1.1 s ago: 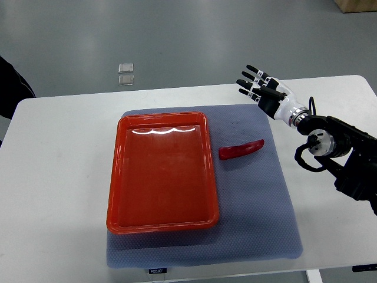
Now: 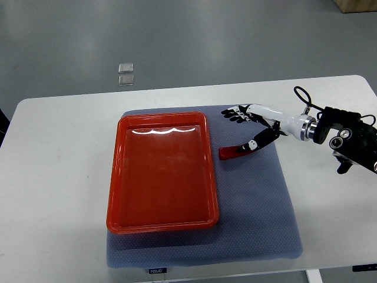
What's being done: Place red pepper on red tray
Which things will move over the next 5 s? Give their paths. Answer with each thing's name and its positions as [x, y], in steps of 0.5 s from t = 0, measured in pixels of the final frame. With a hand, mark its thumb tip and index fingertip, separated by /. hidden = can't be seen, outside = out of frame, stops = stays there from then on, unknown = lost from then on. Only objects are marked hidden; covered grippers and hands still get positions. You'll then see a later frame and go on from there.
red pepper: [241, 150] [241, 151] [240, 151] [239, 149] [230, 135] [197, 117] [171, 153] [159, 176] [166, 180] stops
black and white robot hand: [237, 150]/[222, 113] [241, 153]/[227, 124] [245, 155]/[231, 135] [247, 156]/[234, 143] [236, 141]/[225, 129] [205, 123]/[191, 111] [181, 155]/[165, 149] [168, 164]/[151, 151] [174, 136]/[157, 100] [230, 90]/[216, 70] [257, 96]/[247, 77]

